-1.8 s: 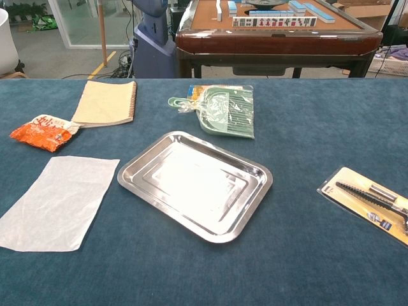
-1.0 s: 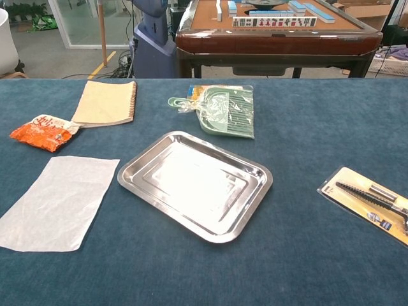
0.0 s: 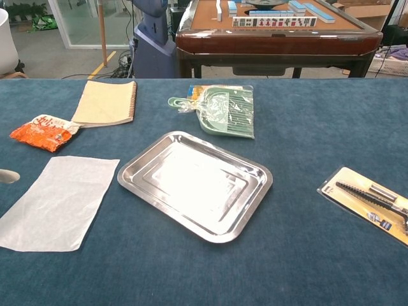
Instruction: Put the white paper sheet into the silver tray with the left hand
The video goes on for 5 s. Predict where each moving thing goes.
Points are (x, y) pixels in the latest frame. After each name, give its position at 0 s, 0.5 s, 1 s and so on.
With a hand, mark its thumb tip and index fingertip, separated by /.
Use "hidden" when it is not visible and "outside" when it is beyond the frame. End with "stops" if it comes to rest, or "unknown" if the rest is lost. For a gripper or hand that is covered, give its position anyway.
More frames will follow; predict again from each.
white paper sheet: (58, 203) (58, 203) (60, 203) (69, 197) (72, 177) (96, 139) (149, 145) (193, 182) (201, 188) (204, 189) (205, 189)
left five-fingered robot hand: (0, 233)/(18, 177) (0, 240)/(29, 188) (9, 240)/(39, 200) (24, 219)/(29, 213) (35, 174)/(42, 172) (66, 112)/(73, 111) (126, 108)/(134, 104) (174, 152)/(181, 147) (196, 179)/(212, 157) (199, 196)/(222, 169) (200, 179)/(213, 175)

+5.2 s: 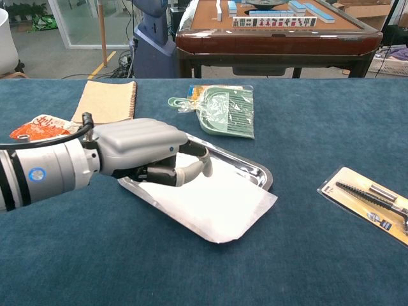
white paper sheet: (205, 189) (205, 189) (205, 189) (203, 188) (196, 185) (194, 184) (194, 184) (189, 182) stops
left five-fingered robot hand: (204, 164)/(208, 175) (202, 165)/(213, 164) (206, 170)/(215, 165) (202, 169)/(207, 164) (188, 162)/(193, 156) (180, 158)/(184, 149) (189, 162)/(192, 155) (187, 163)/(190, 156) (188, 155)/(190, 148) (160, 128)/(169, 110) (81, 120)/(93, 96)

